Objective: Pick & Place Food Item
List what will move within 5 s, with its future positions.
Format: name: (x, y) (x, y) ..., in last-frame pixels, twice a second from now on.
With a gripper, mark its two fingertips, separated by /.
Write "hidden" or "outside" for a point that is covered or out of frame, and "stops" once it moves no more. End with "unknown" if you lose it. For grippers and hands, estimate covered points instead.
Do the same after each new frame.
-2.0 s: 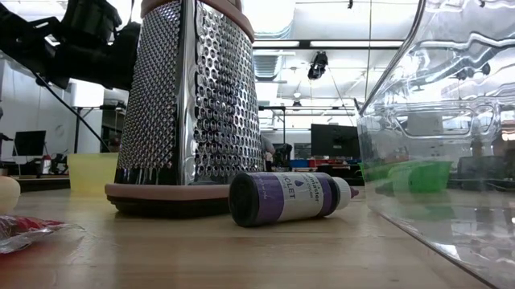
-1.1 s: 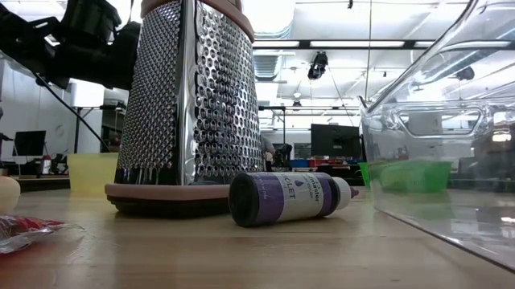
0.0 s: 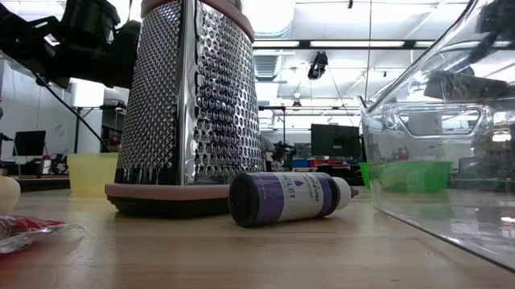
dark food coloring bottle: (462, 87) (388, 54) (330, 36) (281, 26) (269, 44) (268, 53) (270, 57) (270, 59) (269, 60) (268, 61) (263, 61)
robot's left gripper: (196, 89)/(192, 77) (197, 85)/(193, 72) (196, 34)/(191, 14) (210, 14)/outside (217, 20)/outside (234, 38)/(235, 21) (248, 51)/(248, 35) (254, 58)/(253, 44) (255, 56)/(253, 40) (258, 68)/(257, 55) (257, 73)/(256, 63)
robot's right gripper: outside (424, 76)/(424, 75) (340, 47)/(340, 46) (300, 52)/(300, 51) (294, 76)/(294, 75) (292, 73)/(292, 72) (296, 75)/(296, 75) (297, 79)/(297, 78) (297, 82)/(297, 81) (294, 80)/(294, 80) (289, 78)/(289, 77)

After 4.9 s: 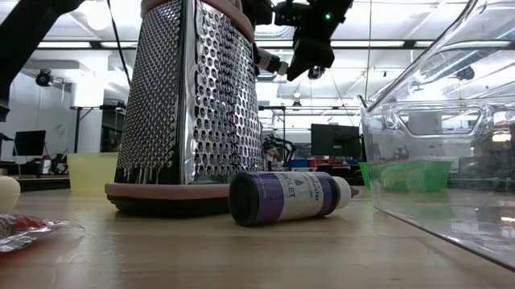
dark food coloring bottle: (264, 60) (262, 62) (253, 63) hidden hidden hidden hidden hidden hidden hidden hidden
robot's left gripper: (257, 74)/(256, 63) (255, 71)/(255, 67) (247, 71)/(246, 68) (221, 61)/(221, 59) (201, 13)/(201, 6) (183, 29)/(182, 23) (190, 51)/(189, 46) (180, 50)/(179, 45) (174, 62)/(174, 58) (184, 69)/(184, 64) (194, 76)/(194, 72)
robot's right gripper: (289, 78)/(289, 77) (288, 77)/(288, 76) (284, 76)/(285, 73) (281, 69)/(284, 67) (253, 33)/(254, 36) outside (235, 9)/(236, 17) (213, 21)/(212, 29) (204, 26)/(203, 32) (196, 32)/(196, 37) (202, 38)/(201, 43)

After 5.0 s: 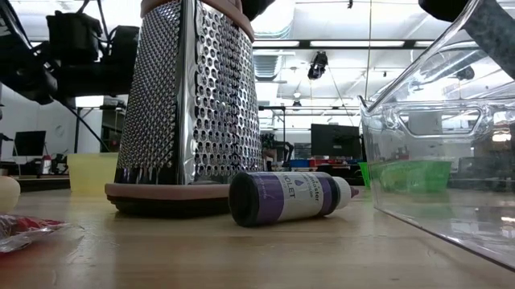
robot's left gripper: (194, 76)/(194, 72) (195, 78)/(194, 74) (197, 81)/(197, 77) (198, 75)/(197, 71) (199, 82)/(199, 78) (200, 84)/(200, 80) (200, 88)/(199, 84) (198, 94)/(198, 82) (188, 66)/(184, 50) (181, 61)/(175, 44) (181, 61)/(175, 44)
robot's right gripper: (202, 38)/(201, 43) (204, 41)/(203, 46) (205, 52)/(204, 56) (206, 58)/(204, 61) (206, 58)/(205, 61) (208, 63)/(207, 64) (210, 68)/(208, 69) (216, 76)/(215, 76) (235, 96)/(234, 96) (240, 115)/(238, 114) (234, 116)/(231, 114)

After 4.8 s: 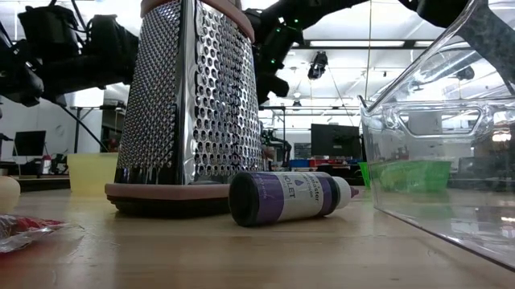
yellow plastic container: (109, 173) (116, 174) (119, 174) stops
robot's left gripper: (181, 61)/(175, 44) (181, 61)/(175, 44) (180, 62)/(176, 46) (180, 63)/(177, 46) (180, 63)/(177, 46) (180, 63)/(177, 46) (181, 64)/(177, 47) (182, 72)/(178, 56) (168, 47)/(161, 29) (158, 52)/(146, 34) (154, 51)/(134, 29)
robot's right gripper: (236, 116)/(233, 115) (235, 139)/(231, 136) (235, 133)/(231, 131) (240, 140)/(236, 138) (240, 141)/(231, 136) (241, 141)/(233, 136) (244, 114)/(241, 109) (234, 12)/(229, 20) outside outside/(317, 3) (352, 17)/(341, 25)

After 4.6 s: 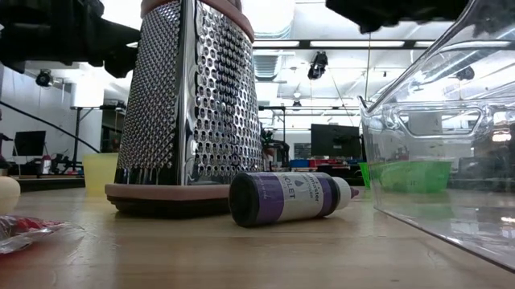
tan toy bread bun: (2, 195) (2, 195) (2, 195) (2, 195) (2, 195) (2, 195) (3, 195) (6, 194) (21, 176) (72, 117) (121, 67)
robot's left gripper: (158, 54)/(145, 36) (153, 48)/(130, 25) (133, 53)/(91, 21) (108, 106)/(60, 67) (49, 145)/outside (1, 194)/outside (6, 209)/outside outside (31, 182)/(30, 181) (100, 116)/(100, 116) (145, 24)/(145, 24)
robot's right gripper: outside/(326, 6) (360, 19)/(348, 27) (413, 14)/(387, 31) (412, 25)/(388, 41) (413, 32)/(390, 46) (412, 32)/(390, 46) (412, 31)/(390, 45) (411, 31)/(390, 45) (409, 32)/(388, 45) (405, 31)/(386, 44) (392, 14)/(378, 27)

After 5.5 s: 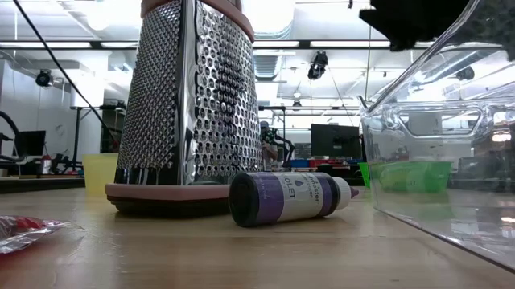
tan toy bread bun: hidden hidden (235, 0) (247, 3) (258, 6) (263, 8) (263, 7) (262, 10) (262, 11) (261, 11) (274, 21)
robot's right gripper: (367, 2)/(357, 14) outside/(302, 0) (273, 2)/(274, 11) outside/(276, 1) outside/(276, 3) outside/(277, 7) outside/(273, 10) (260, 6)/(262, 11) (262, 9)/(262, 9) (262, 11)/(262, 11) (263, 15)/(263, 15)

